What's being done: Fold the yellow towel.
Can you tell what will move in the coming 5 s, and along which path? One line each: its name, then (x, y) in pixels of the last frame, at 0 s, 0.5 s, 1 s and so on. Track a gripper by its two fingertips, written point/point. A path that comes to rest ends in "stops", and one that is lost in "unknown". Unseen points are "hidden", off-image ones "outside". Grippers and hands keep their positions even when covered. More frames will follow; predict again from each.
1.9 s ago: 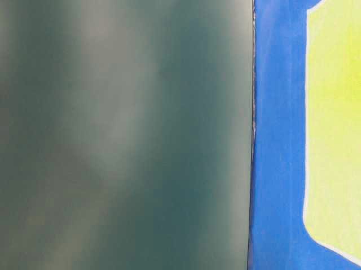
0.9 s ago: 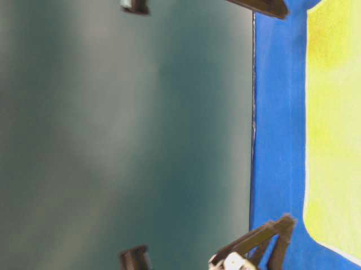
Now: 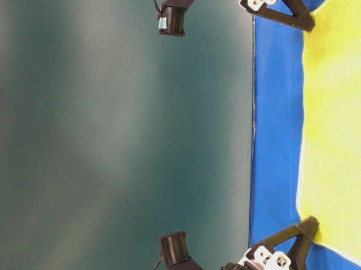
yellow towel: (333, 129) (338, 126) (343, 123) (346, 121) hidden hidden hidden hidden hidden hidden hidden
left gripper: (312, 218)/(316, 223) (330, 234)/(333, 239) (349, 250)/(350, 255) (360, 259)/(360, 264) outside outside outside (359, 252)/(360, 267) outside outside outside

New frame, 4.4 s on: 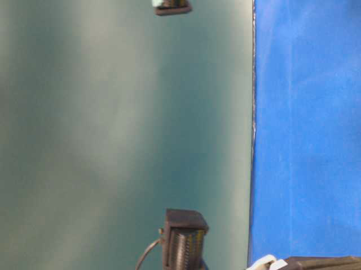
yellow towel: hidden hidden hidden (288, 107) (292, 71) (296, 34) (305, 14) (318, 49) (323, 99) (327, 110) (328, 119)
left gripper: outside outside outside (227, 175)/(235, 181) (240, 109)/(247, 113) (253, 41)/(260, 44) (289, 0)/(297, 1) (344, 48)/(350, 50) (357, 125)/(360, 130) (351, 126)/(360, 140) (297, 170)/(316, 195)
right gripper: outside outside outside (212, 26)/(215, 22) outside outside outside (225, 92)/(227, 89) (233, 130)/(236, 126) (237, 134)/(241, 129) (210, 122)/(216, 118)

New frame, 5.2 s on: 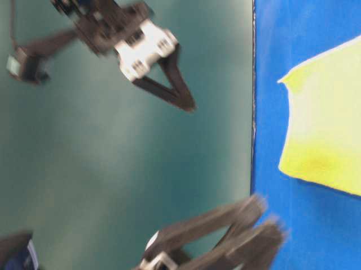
yellow towel: (327, 120) (327, 120) (327, 120) (327, 120) (327, 120) (328, 120) (327, 120) (316, 112) (307, 107) (310, 101) (344, 97)
left gripper: (259, 200)/(282, 228) outside outside (201, 245)/(209, 249) (250, 191)/(257, 196) (293, 155)/(298, 159) (297, 155)/(301, 158) (276, 153)/(280, 156) (257, 151)/(261, 154) (272, 154)/(277, 158) (350, 166)/(356, 172)
right gripper: (190, 111)/(195, 108) (163, 22)/(168, 19) outside (205, 43)/(210, 39) (245, 73)/(250, 69) (293, 88)/(297, 84) (299, 88)/(302, 84) (270, 82)/(273, 78) (251, 74)/(254, 70) (259, 52)/(263, 48) (328, 37)/(331, 33)

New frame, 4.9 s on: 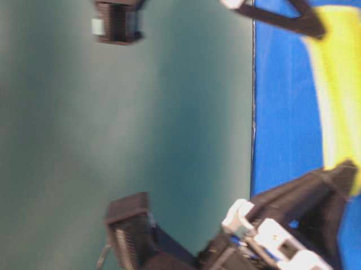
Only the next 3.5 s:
yellow towel: (343, 96) (346, 103) stops
left gripper: (348, 163)/(355, 168) (360, 179)/(360, 186) (360, 193)/(360, 218) (257, 236)/(275, 265) outside outside outside outside
right gripper: (320, 38)/(324, 33) (360, 36)/(360, 31) (360, 16)/(360, 9) (226, 1)/(231, 0) outside outside outside outside

